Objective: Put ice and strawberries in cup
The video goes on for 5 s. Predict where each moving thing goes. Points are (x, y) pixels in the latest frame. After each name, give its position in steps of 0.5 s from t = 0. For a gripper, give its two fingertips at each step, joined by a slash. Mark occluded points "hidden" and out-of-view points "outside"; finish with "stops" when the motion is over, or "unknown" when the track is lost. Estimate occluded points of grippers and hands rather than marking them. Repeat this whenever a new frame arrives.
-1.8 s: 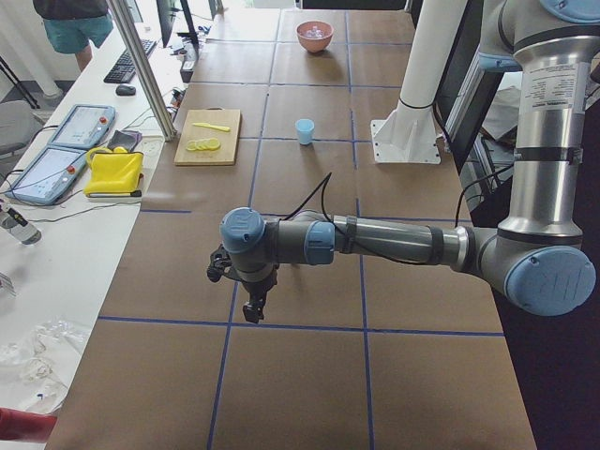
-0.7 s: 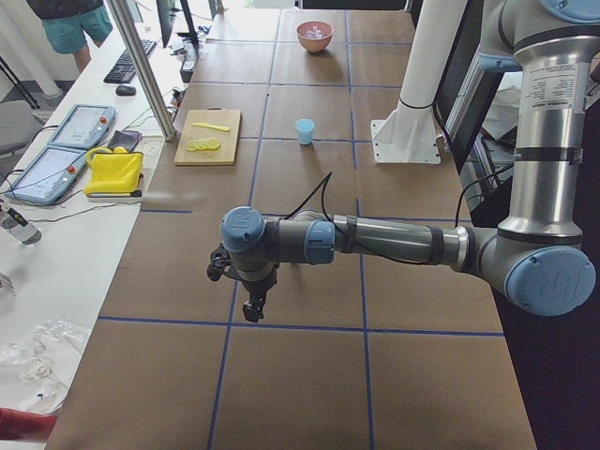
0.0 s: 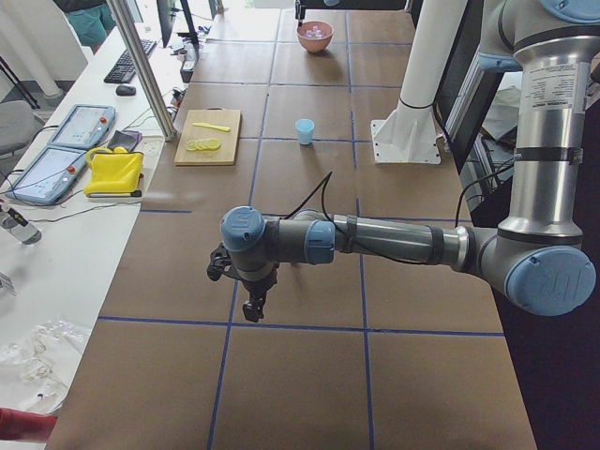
clear ice cube: hidden hidden hidden hidden (310, 33) (307, 40) (301, 52) (295, 65) (295, 85) (301, 103) hidden
right gripper: (299, 26)/(300, 23) (306, 31)/(308, 28) (309, 33)/(311, 30) (309, 32)/(311, 30) (309, 32)/(311, 30) (306, 39)/(308, 37) (300, 52)/(302, 51) (295, 66)/(296, 64) (295, 86)/(296, 84) (302, 107)/(303, 105) (304, 116)/(305, 113)

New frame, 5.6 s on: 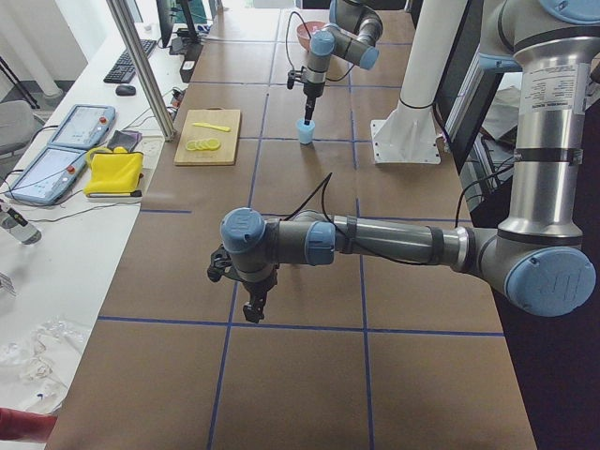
right gripper: (307, 126)/(307, 123) (305, 123)/(307, 120) (303, 96)/(305, 93) (301, 66)/(303, 63) (299, 37)/(300, 33) (306, 26)/(308, 23) (314, 21)/(317, 19) (311, 23)/(319, 23) (308, 26)/(321, 27) stops

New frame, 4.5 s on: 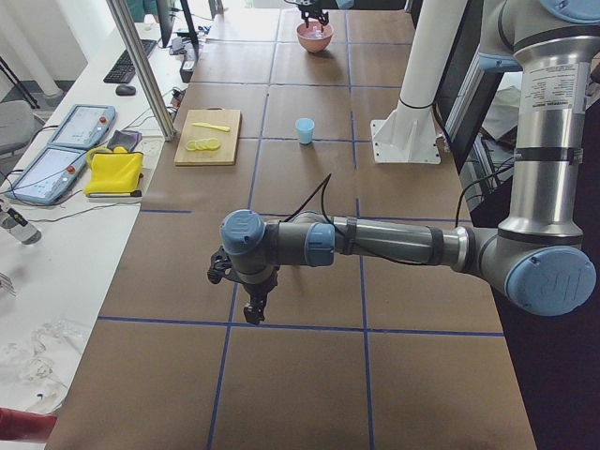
clear ice cube: (316, 34) (316, 34) (316, 34) (313, 33) (307, 30) (302, 43) (297, 60) (292, 76) hidden hidden hidden
right gripper: (307, 27)/(322, 30) (309, 30)/(321, 31) (312, 32)/(320, 33) (310, 33)/(316, 33) (304, 30)/(310, 30) (300, 44)/(304, 43) (296, 60)/(299, 59) (293, 77)/(294, 75) (297, 95)/(298, 94) (302, 114)/(303, 112) (302, 119)/(304, 117)

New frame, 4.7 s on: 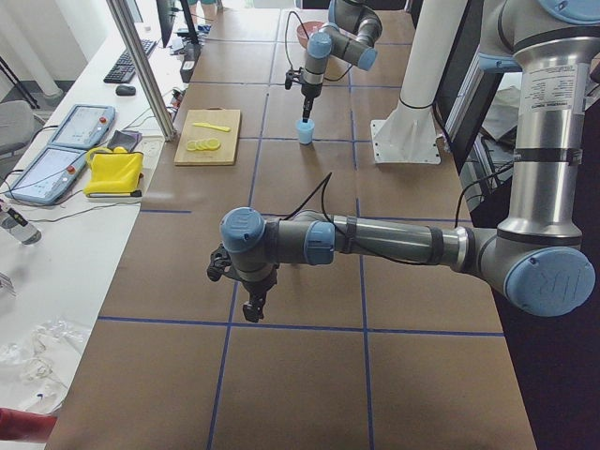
right gripper: (305, 123)/(306, 121) (300, 116)/(302, 113) (299, 101)/(301, 98) (304, 71)/(306, 67) (308, 40)/(311, 37) (311, 34)/(314, 30) (314, 32)/(316, 29) stops

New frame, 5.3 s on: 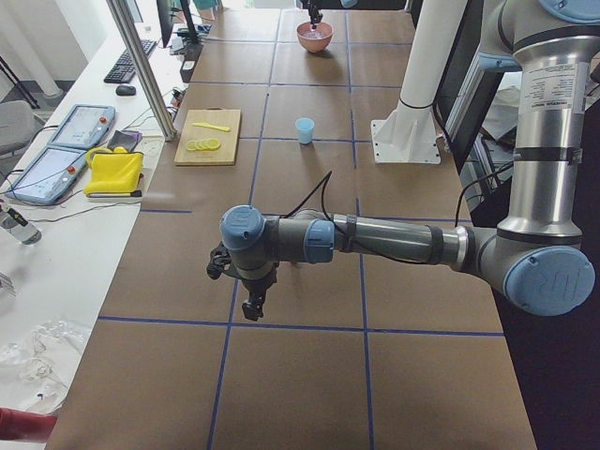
clear ice cube: (314, 29) (299, 35) (289, 49) (290, 80) (299, 107) hidden hidden hidden hidden hidden hidden
left gripper: (251, 320)/(261, 316) (252, 320)/(261, 316) (251, 319)/(260, 315) (248, 317)/(257, 313) (247, 318)/(257, 314) (248, 318)/(257, 314) (248, 318)/(258, 314) (248, 318)/(257, 314) (244, 315)/(253, 311) (240, 309)/(248, 305) (237, 299)/(245, 296)
right gripper: (313, 29)/(315, 27) (298, 36)/(300, 34) (288, 51)/(290, 48) (290, 82)/(291, 79) (299, 108)/(300, 106) (305, 123)/(306, 120) (302, 122)/(303, 119) (292, 113)/(293, 110) (280, 74)/(281, 71) (272, 41)/(273, 38) outside

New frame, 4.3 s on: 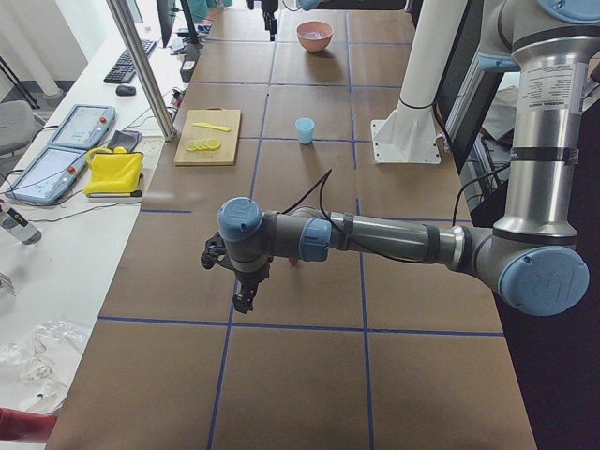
left gripper: (241, 312)/(249, 308) (238, 302)/(246, 299) (235, 293)/(243, 290) (233, 283)/(240, 280) (253, 277)/(260, 272) (274, 271)/(281, 265) (288, 268)/(293, 261) (289, 265)/(293, 260) (289, 251)/(292, 248) (288, 213)/(291, 210) (293, 173)/(295, 171)

